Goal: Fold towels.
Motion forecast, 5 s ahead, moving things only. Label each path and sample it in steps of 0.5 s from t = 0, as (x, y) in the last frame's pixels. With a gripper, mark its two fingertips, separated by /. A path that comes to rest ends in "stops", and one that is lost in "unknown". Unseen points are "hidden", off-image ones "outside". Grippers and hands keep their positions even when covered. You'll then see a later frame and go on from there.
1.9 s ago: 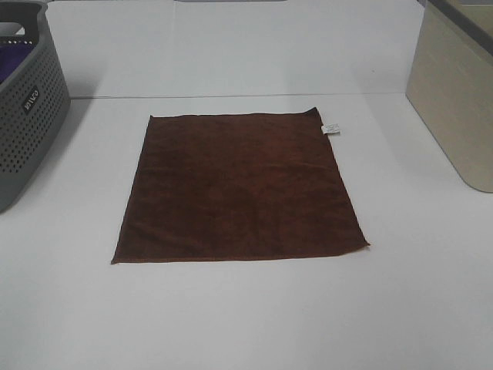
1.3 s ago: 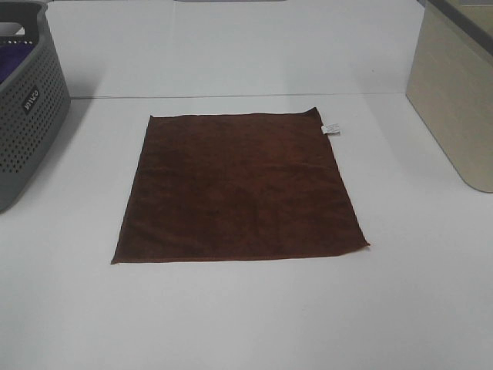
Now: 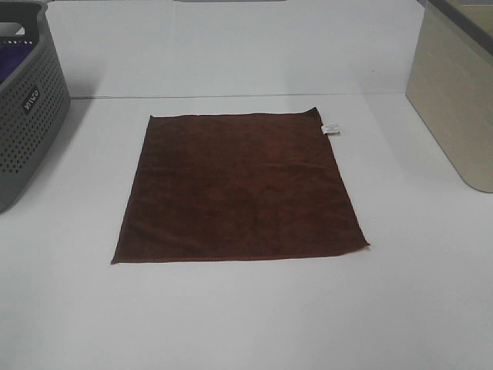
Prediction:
left gripper: outside outside outside outside outside outside outside (64, 202)/(14, 228) (104, 206)/(53, 232) (129, 210)/(86, 237) (141, 212)/(102, 240)
right gripper: outside outside outside outside outside outside outside (409, 182)/(460, 199) (379, 184)/(420, 205) (380, 193)/(417, 218) (380, 197)/(415, 225)

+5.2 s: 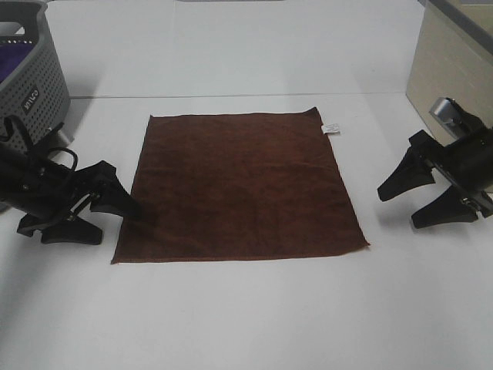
brown towel: (239, 189) (241, 188) (240, 186) (236, 208) (231, 228) (230, 200) (229, 177) (229, 182) stops
left gripper: (141, 213)/(102, 240) (170, 218)/(133, 243) (155, 237)/(141, 249) (133, 275)/(128, 282) (117, 290)/(112, 298) (128, 212)/(123, 218) (137, 146)/(134, 151) (145, 160)/(140, 165) (149, 162)/(129, 170) (148, 162)/(109, 173) (144, 173)/(105, 189)
right gripper: (380, 197)/(414, 225) (327, 212)/(357, 234) (336, 222)/(347, 232) (348, 253)/(352, 259) (353, 266)/(357, 273) (339, 195)/(343, 201) (325, 135)/(329, 140) (318, 153)/(322, 158) (323, 152)/(339, 162) (320, 151)/(353, 170) (323, 155)/(361, 175)

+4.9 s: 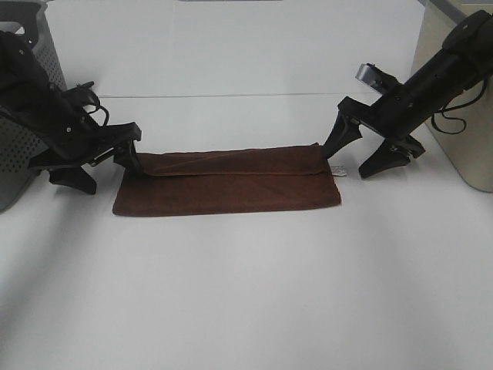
brown towel: (229, 182) (229, 182) (206, 173) (218, 168) (230, 170) (240, 174) (245, 172) (245, 172) stops
left gripper: (143, 172)/(96, 190) (145, 176)/(131, 184) (126, 149)/(121, 153) (172, 115)/(167, 119) (217, 119)/(208, 125) (259, 132)/(247, 140) (286, 118)/(260, 135) (221, 116)/(194, 131) (199, 122)/(171, 134) (191, 121)/(163, 133) (187, 106)/(158, 117)
right gripper: (323, 155)/(360, 175) (324, 157)/(362, 176) (324, 157)/(363, 176) (324, 157)/(363, 176) (324, 157)/(364, 176) (324, 157)/(364, 176) (324, 156)/(362, 175) (277, 117)/(306, 148) (255, 122)/(279, 155) (256, 133)/(279, 164) (286, 130)/(313, 158)

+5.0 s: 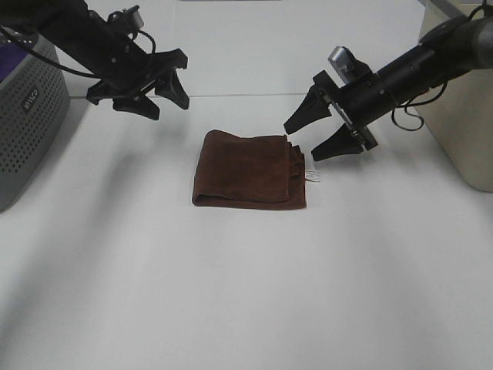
left gripper: (187, 106)/(158, 117) (155, 68)/(120, 76) outside outside outside outside outside outside outside outside outside
right gripper: (286, 130)/(313, 158) (337, 72)/(380, 93) (408, 48)/(467, 66) outside outside outside outside outside outside outside outside

